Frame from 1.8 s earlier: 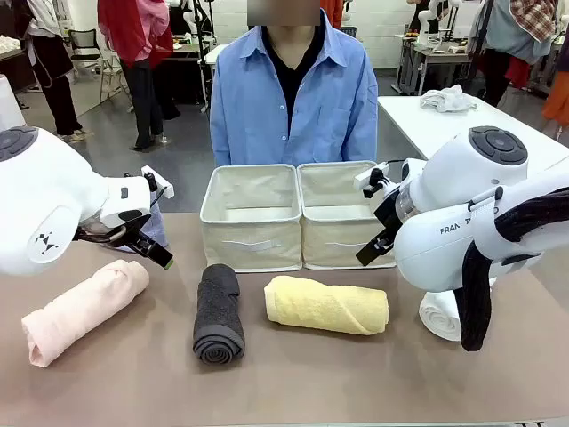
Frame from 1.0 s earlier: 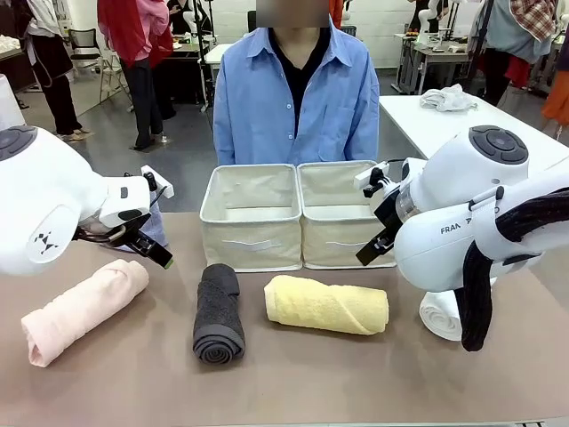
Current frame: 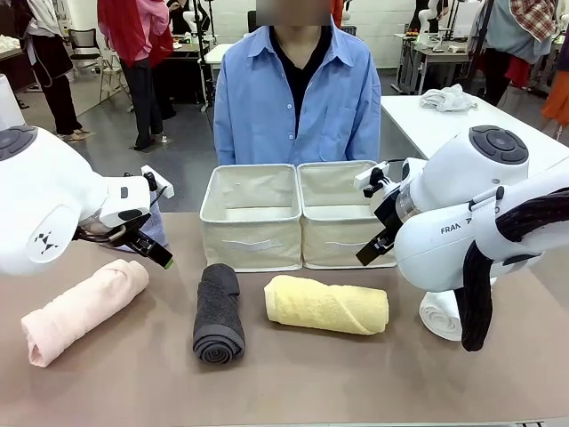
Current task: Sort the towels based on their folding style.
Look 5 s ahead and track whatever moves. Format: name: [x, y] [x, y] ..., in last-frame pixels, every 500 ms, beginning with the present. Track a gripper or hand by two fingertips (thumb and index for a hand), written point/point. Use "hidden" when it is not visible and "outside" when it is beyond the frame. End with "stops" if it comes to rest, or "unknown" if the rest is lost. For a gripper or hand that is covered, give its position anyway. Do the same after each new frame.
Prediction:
robot's left gripper: [168, 265]/[139, 246] [168, 265]/[139, 246] [140, 223]/[108, 202] [103, 160]/[67, 134] [105, 167]/[70, 141] [62, 147]/[63, 131] outside/[17, 120] outside/[2, 104] outside stops
robot's right gripper: [390, 242]/[360, 262] [390, 242]/[360, 262] [429, 200]/[394, 222] [485, 129]/[436, 154] [483, 132]/[436, 156] [532, 130]/[531, 138] outside outside outside stops

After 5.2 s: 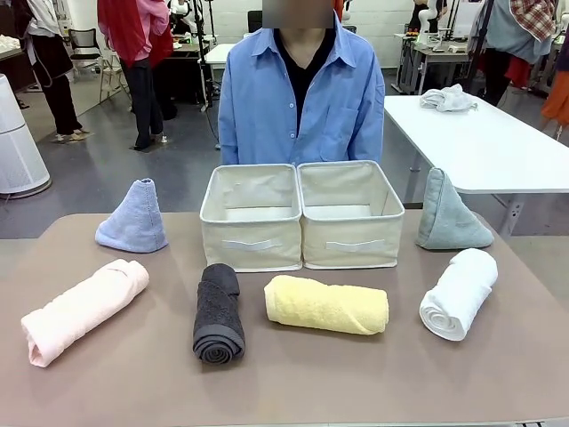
dark gray rolled towel: [219, 315] [219, 315] [219, 315] [228, 298] [274, 216] [326, 149] [342, 201] stops
hand on the left: outside [247, 176]/[231, 185] [238, 254]/[195, 278] [246, 286]/[200, 319] [276, 206]/[261, 239] [317, 140]/[326, 167] [349, 192]/[354, 213] [349, 188]/[360, 206] [285, 117]/[287, 123] [252, 131]/[252, 137] [252, 133]/[252, 141]
robot's right gripper: outside outside outside [549, 109]/[566, 122] [541, 108]/[561, 128] [473, 139]/[497, 156] [463, 146]/[486, 161] [455, 147]/[476, 162] [437, 166]/[454, 182] [429, 180]/[446, 194] [431, 187]/[444, 197]

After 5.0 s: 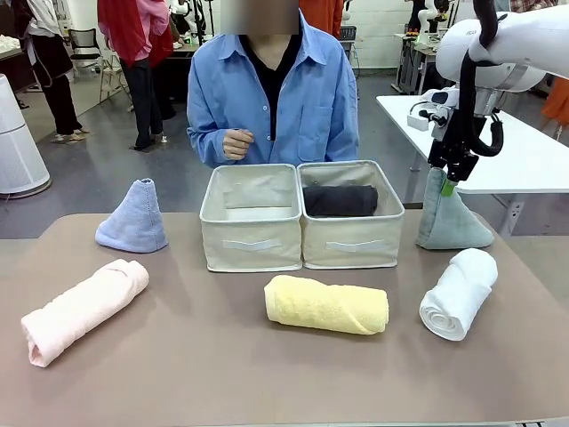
white rolled towel: [459, 294] [459, 294] [459, 294] [459, 294] [455, 293] [436, 265] [399, 203] [348, 198] [344, 209] stops
green triangle-folded towel: [449, 216] [449, 215] [457, 192] [486, 156] [537, 170] hidden hidden hidden hidden [541, 173] [546, 175]
hand on the left: [252, 133]/[252, 141] [266, 138]/[267, 144] [293, 142]/[296, 150] [352, 171]/[363, 180] [441, 267]/[469, 268] [443, 254]/[467, 260] [407, 186]/[420, 197] [349, 191]/[357, 208] [352, 201]/[366, 217] [287, 99]/[289, 107] [280, 110]/[283, 116]
robot's right gripper: [431, 187]/[444, 197] [435, 192]/[439, 195] [447, 168]/[451, 171] [464, 117]/[470, 120] outside outside outside outside outside [544, 131]/[545, 136] [547, 133]/[548, 138]

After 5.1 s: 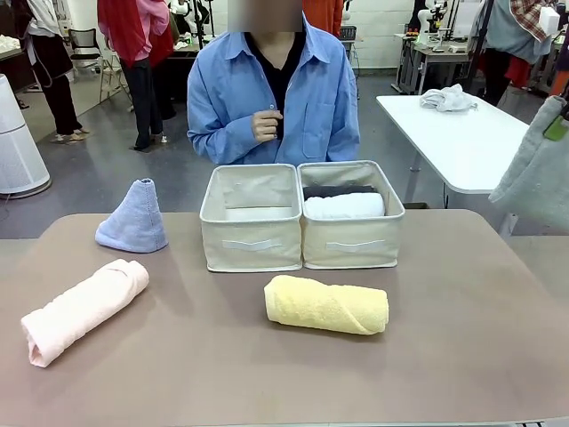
yellow rolled towel: [326, 306] [326, 306] [326, 306] [330, 246] [334, 186] [337, 159] [341, 183] [344, 206] [346, 222] stops
green triangle-folded towel: [547, 175] [474, 162] [463, 149] [503, 165] [543, 182] [555, 186] [525, 170] [495, 154] [467, 145] [432, 137] [403, 127]
hand on the left: [279, 112]/[282, 117] [286, 112]/[290, 117] [297, 111]/[300, 117] [298, 117]/[301, 123] [300, 124]/[302, 129] [300, 131]/[304, 138] [300, 142]/[306, 150] [300, 152]/[307, 162] [300, 158]/[308, 171] [296, 151]/[305, 159] [290, 132]/[298, 133]
hand on the right: outside outside [300, 153]/[306, 165] [310, 148]/[313, 163] [321, 143]/[321, 161] [325, 149]/[324, 168] [319, 170]/[321, 188] [313, 192]/[318, 209] [312, 206]/[322, 220] [320, 180]/[330, 192] [327, 140]/[330, 149]
robot's right gripper: [548, 133]/[549, 138] [467, 118]/[468, 122] [454, 112]/[456, 116] outside outside outside [514, 119]/[516, 125] [461, 101]/[464, 105] [463, 100]/[465, 104] [409, 99]/[412, 103] [387, 91]/[390, 95]

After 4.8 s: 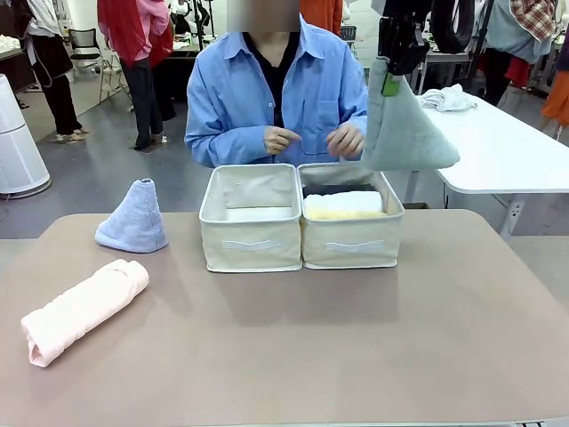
pink rolled towel: [84, 310] [84, 310] [84, 310] [84, 310] [84, 310] [86, 300] [203, 139] [315, 146] [340, 180] [344, 209] hidden
green triangle-folded towel: [403, 127] [404, 127] [373, 125] [352, 135] [421, 128] [422, 142] [418, 147] stops
hand on the left: [290, 139]/[300, 139] [291, 122]/[294, 125] [294, 123]/[297, 126] [303, 121]/[306, 127] outside outside outside [308, 152]/[314, 163] [308, 155]/[315, 166] [308, 158]/[315, 170] [308, 159]/[316, 172]
hand on the right: [327, 140]/[330, 149] outside outside [267, 117]/[262, 124] [136, 245]/[147, 259] [105, 255]/[110, 296] [233, 136]/[201, 164] [320, 139]/[309, 155] [330, 173]/[335, 184] [324, 207]/[341, 213] [316, 219]/[330, 229]
robot's right gripper: [385, 91]/[388, 95] [386, 91]/[389, 95] [356, 91]/[359, 96] [316, 104]/[319, 108] [390, 91]/[394, 96] [395, 108]/[399, 113] [391, 111]/[395, 116] stops

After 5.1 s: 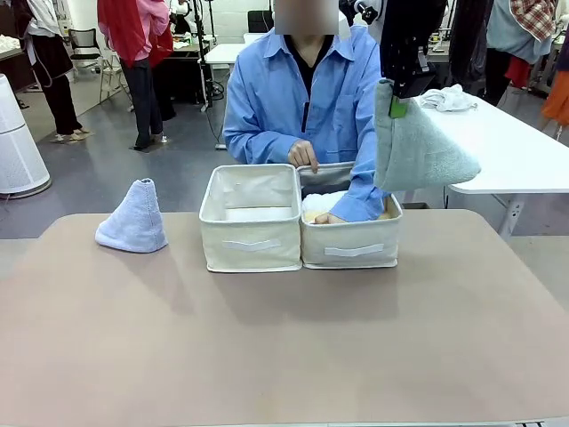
green triangle-folded towel: [418, 147] [418, 147] [418, 147] [418, 147] [418, 147] [418, 147] [410, 145] [376, 137] [352, 135] [329, 136] [302, 141]
hand on the left: [308, 159]/[316, 173] [308, 130]/[313, 133] [295, 124]/[300, 127] [291, 120]/[294, 124] [298, 120]/[302, 124] stops
hand on the right: [315, 221]/[327, 231] [326, 133]/[323, 141] outside outside outside outside outside outside outside outside outside
robot's right gripper: [391, 111]/[394, 116] [391, 111]/[394, 116] [391, 111]/[394, 116] [391, 111]/[394, 116] [391, 111]/[394, 116] [391, 111]/[394, 116] [391, 111]/[394, 116] [353, 98]/[356, 104] [337, 99]/[340, 105] [329, 100]/[331, 105] [282, 109]/[284, 114]

